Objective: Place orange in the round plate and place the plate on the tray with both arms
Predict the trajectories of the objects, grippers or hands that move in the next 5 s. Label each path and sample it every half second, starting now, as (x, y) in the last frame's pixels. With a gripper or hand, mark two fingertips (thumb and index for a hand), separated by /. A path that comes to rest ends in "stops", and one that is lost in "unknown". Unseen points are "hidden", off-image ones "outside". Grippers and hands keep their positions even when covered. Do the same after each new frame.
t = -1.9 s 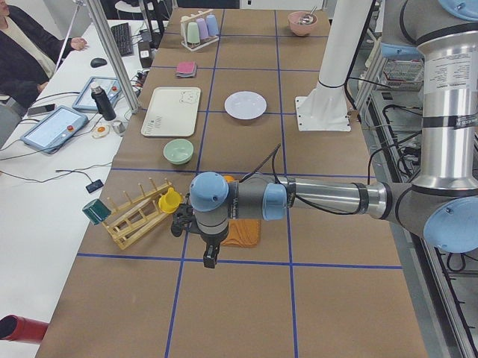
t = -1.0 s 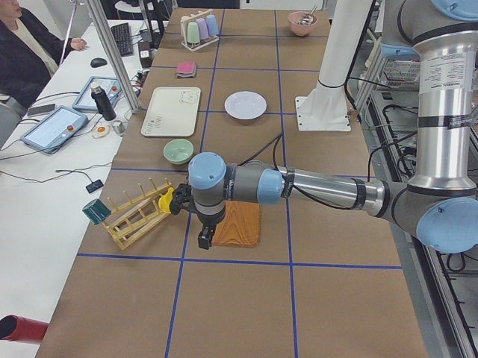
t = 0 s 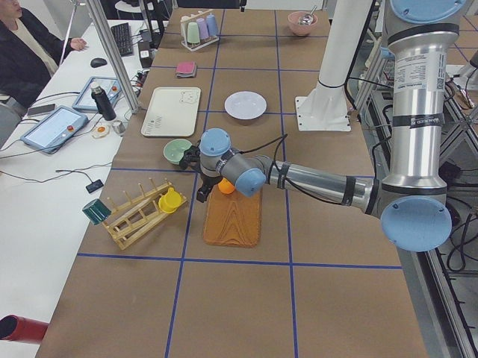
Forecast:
orange: (227, 185) (227, 185) (227, 185) (227, 183) (226, 161) (233, 132) (241, 102) (243, 100) (242, 105) stops
robot's left gripper: (204, 199)/(216, 181) (216, 189)/(225, 172) (221, 189)/(229, 173) (222, 193)/(230, 178) (222, 169)/(229, 157) (225, 124)/(229, 112) (240, 105)/(243, 95) (242, 105)/(244, 96) (240, 107)/(243, 96) (231, 104)/(235, 92) (201, 134)/(212, 122)
robot's right gripper: (243, 12)/(242, 7) (240, 19)/(240, 14) (240, 19)/(240, 14) (240, 20)/(240, 14) (240, 20)/(240, 14) (237, 25)/(238, 21) (236, 30)/(238, 28) (235, 35)/(238, 35) (232, 40)/(236, 42) (232, 43)/(238, 48) (236, 51)/(242, 58)

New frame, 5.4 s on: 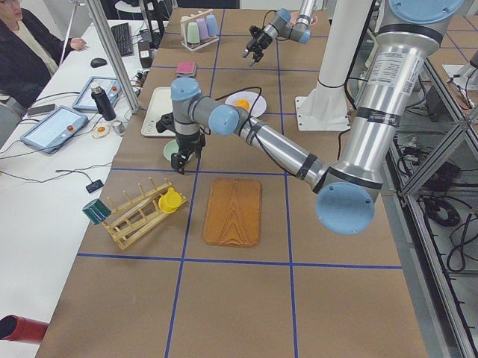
orange: (242, 107) (242, 107) (242, 107) (242, 107) (237, 105) (228, 101) (219, 98) (205, 90) (190, 92) (177, 99) (164, 106)
round white plate: (245, 105) (245, 105) (245, 105) (245, 106) (240, 104) (233, 99) (225, 95) (211, 87) (197, 90) (183, 97) (170, 105)
robot's left gripper: (182, 173)/(197, 159) (169, 225)/(188, 206) (173, 236)/(192, 215) (178, 240)/(196, 218) (179, 240)/(196, 218) (179, 240)/(196, 218) (180, 241)/(197, 219) (191, 245)/(201, 220) (198, 244)/(202, 218) stops
robot's right gripper: (244, 58)/(249, 66) (257, 71)/(262, 79) (261, 82)/(266, 88) (256, 92)/(262, 96) (250, 98)/(256, 102) (248, 99)/(249, 100) (239, 90)/(239, 90) (223, 78)/(223, 79) (201, 81)/(202, 82) (184, 90)/(184, 91) (180, 98)/(181, 99)

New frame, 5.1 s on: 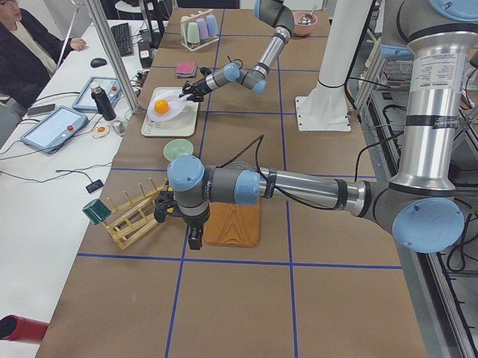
green-handled stick: (66, 42) (61, 40) (55, 38) (47, 34) (42, 30) (47, 28) stops
human hand on the left: outside outside (47, 74)/(51, 74) (48, 65)/(54, 68) (50, 56)/(57, 62) (55, 54)/(62, 59) stops
human hand on the right: (81, 48)/(88, 46) (69, 38)/(74, 37) (56, 28)/(61, 27) (47, 18)/(51, 15) (41, 10)/(44, 6) stops
robot's left gripper: (199, 245)/(203, 219) (201, 247)/(205, 221) (204, 249)/(207, 223) (202, 249)/(209, 223) (213, 256)/(221, 230) (216, 262)/(224, 236) (219, 264)/(227, 238) (220, 264)/(228, 238) (220, 264)/(228, 238) stops
robot's right gripper: (181, 98)/(183, 99) (192, 87)/(202, 93) (198, 64)/(207, 63) (207, 39)/(213, 34) (220, 20)/(222, 13) (238, 7)/outside (245, 4)/outside stops

